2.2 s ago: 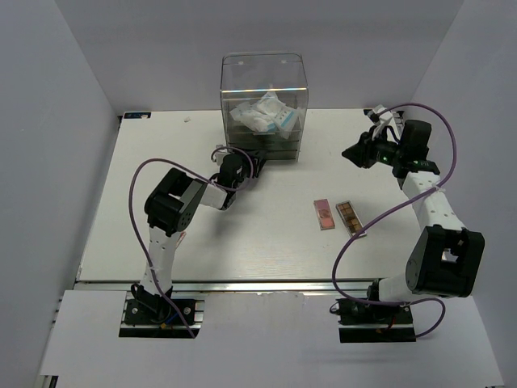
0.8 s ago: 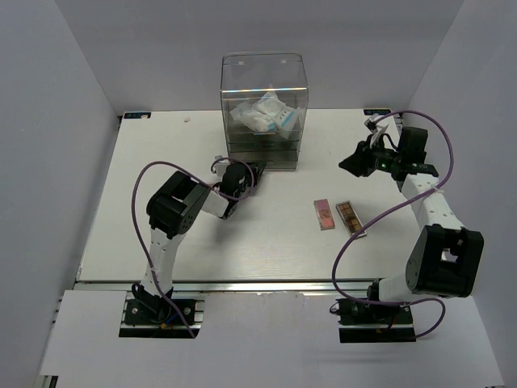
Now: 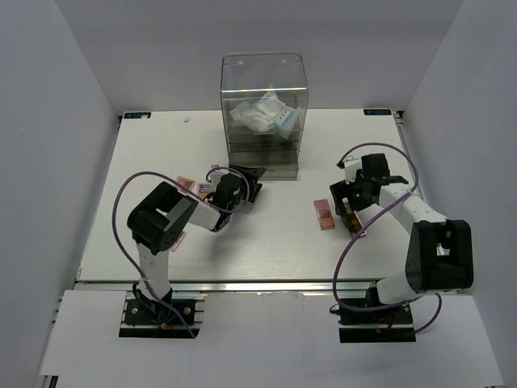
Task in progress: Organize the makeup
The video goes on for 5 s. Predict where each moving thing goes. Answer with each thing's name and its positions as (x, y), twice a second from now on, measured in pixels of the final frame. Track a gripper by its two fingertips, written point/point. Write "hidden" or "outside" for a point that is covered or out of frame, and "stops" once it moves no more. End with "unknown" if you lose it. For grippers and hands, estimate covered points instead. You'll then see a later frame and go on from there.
long brown eyeshadow palette: (351, 220) (351, 220) (351, 220) (329, 199) (289, 163) (271, 148) (269, 151) (270, 163) (270, 167) (270, 169) (269, 171)
robot's left gripper: (261, 184)/(265, 169) (243, 179)/(259, 165) (195, 192)/(215, 177) (178, 216)/(196, 197) (174, 227)/(192, 207) (169, 238)/(187, 217) (166, 245)/(184, 224) (165, 248)/(183, 226) stops
robot's right gripper: (338, 212)/(358, 203) (341, 222)/(361, 215) (342, 221)/(355, 215) (332, 188)/(342, 178) (286, 171)/(290, 157) (270, 151)/(273, 136) (267, 157)/(270, 142) (270, 160)/(273, 143) (270, 165)/(272, 148) (268, 162)/(268, 162) (267, 172)/(266, 164)

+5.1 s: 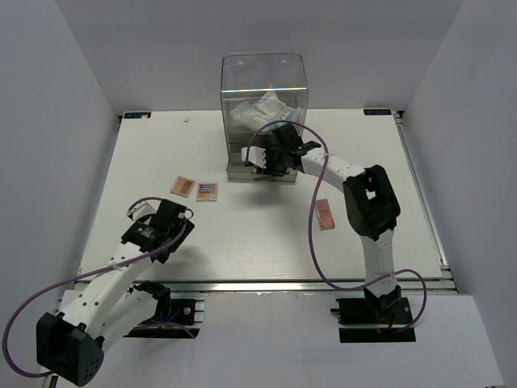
square palette with round reddish pans: hidden hidden (171, 238) (171, 238) (171, 237) (174, 231) (210, 199) (245, 168) (248, 161) (256, 167) (256, 167)
robot's left gripper: (168, 250)/(186, 229) (165, 256)/(183, 236) (164, 250)/(182, 231) (162, 249)/(178, 228) (161, 246)/(176, 226) (164, 235)/(177, 219) (205, 201)/(215, 184) (238, 170)/(246, 153) (239, 167)/(247, 147) (238, 167)/(247, 146) (210, 168)/(226, 150)
robot's right gripper: (266, 173)/(266, 165) (270, 180)/(271, 165) (278, 165)/(284, 146) (286, 169)/(294, 151) (291, 171)/(300, 154) (298, 169)/(308, 152) (310, 173)/(328, 159) (315, 177)/(336, 166) (317, 179)/(339, 170) (316, 188)/(337, 181) (314, 205)/(335, 200)

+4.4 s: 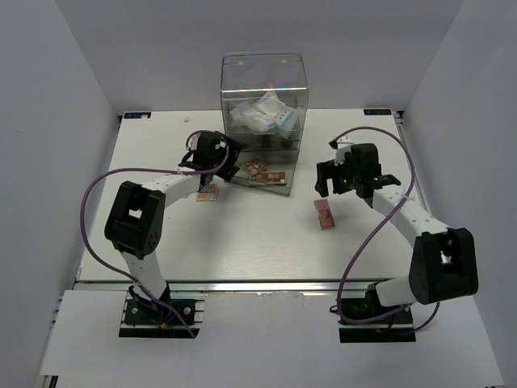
pink rectangular blush palette: (324, 214) (324, 214) (324, 214) (326, 213) (306, 175) (276, 163) (269, 166) stops
robot's left gripper: (239, 167)/(247, 146) (215, 164)/(230, 145) (192, 195)/(208, 176) (187, 198)/(204, 179) (184, 203)/(200, 184) (181, 204)/(197, 184) (180, 207)/(194, 187) (179, 204)/(193, 183) (176, 197)/(189, 177) (177, 196)/(191, 178) (176, 197)/(191, 181)
robot's right gripper: (316, 187)/(337, 180) (315, 203)/(336, 199) (316, 212)/(335, 208) (318, 212)/(331, 209) (300, 178)/(308, 168) (270, 168)/(275, 156) (265, 167)/(272, 148) (268, 173)/(268, 173) (274, 199)/(274, 199) (277, 198)/(277, 198) (278, 195)/(278, 195)

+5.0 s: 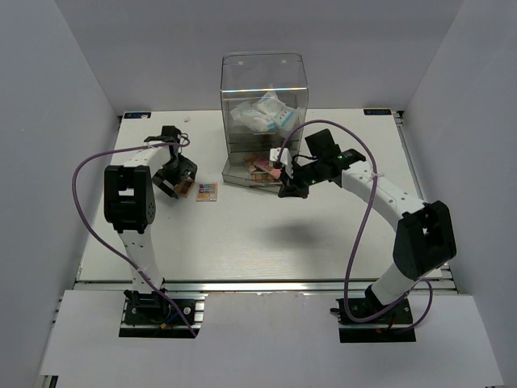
square peach and brown palette: (183, 187) (182, 188) (209, 174) (250, 161) (257, 157) (258, 174) stops
robot's left gripper: (176, 197)/(191, 181) (177, 198)/(189, 185) (209, 172)/(218, 156) (248, 168)/(258, 153) (254, 162)/(264, 146) (243, 166)/(256, 147) (200, 187)/(218, 170) (192, 198)/(216, 192) (196, 196)/(219, 195) (198, 192)/(221, 192) (199, 193)/(219, 191)
robot's right gripper: (278, 195)/(278, 195) (280, 194)/(280, 194) (289, 179)/(289, 176) (301, 168)/(303, 164) (300, 173)/(305, 163) (299, 176)/(306, 161) (303, 185)/(315, 166) stops

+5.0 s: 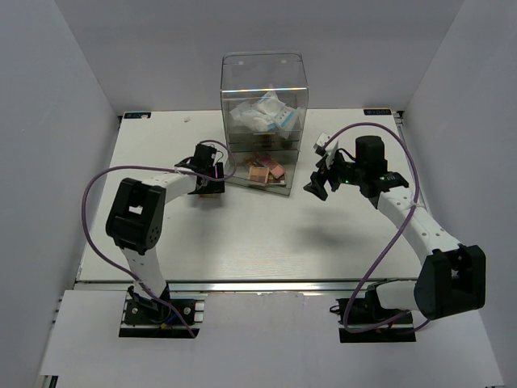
clear organizer drawer: (261, 170) (261, 170) (261, 170) (261, 170) (261, 170) (261, 170) (261, 170) (261, 170) (262, 167) (264, 161) (264, 151)
multicolored square eyeshadow palette: (208, 190) (220, 180) (233, 168) (249, 155) (259, 154) (265, 164) (266, 165) (266, 165) hidden hidden hidden
robot's left gripper: (199, 192)/(219, 191) (204, 194)/(223, 188) (229, 173)/(240, 161) (245, 164)/(252, 149) (255, 162)/(262, 146) (253, 166)/(261, 147) (237, 157)/(252, 141) (196, 188)/(213, 173) (191, 192)/(209, 176) stops
robot's right gripper: (304, 186)/(315, 166) (303, 187)/(314, 166) (303, 186)/(311, 170) (304, 182)/(309, 173) (303, 180)/(309, 171) (302, 178)/(308, 169) (284, 189)/(284, 189) (273, 200)/(273, 200) (277, 188)/(277, 188) (278, 181)/(278, 181) (272, 171)/(272, 171)

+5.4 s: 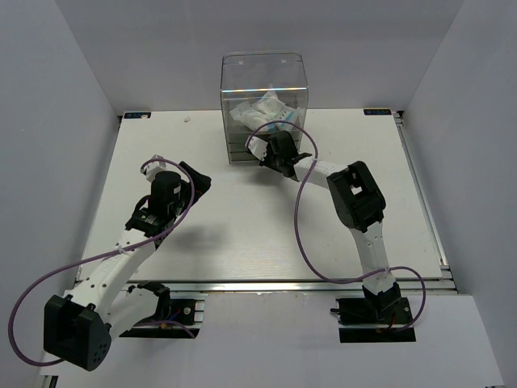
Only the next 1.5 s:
robot's right gripper: (274, 159)/(274, 159) (276, 161)/(276, 161) (279, 166)/(293, 146) (310, 165)/(331, 153)

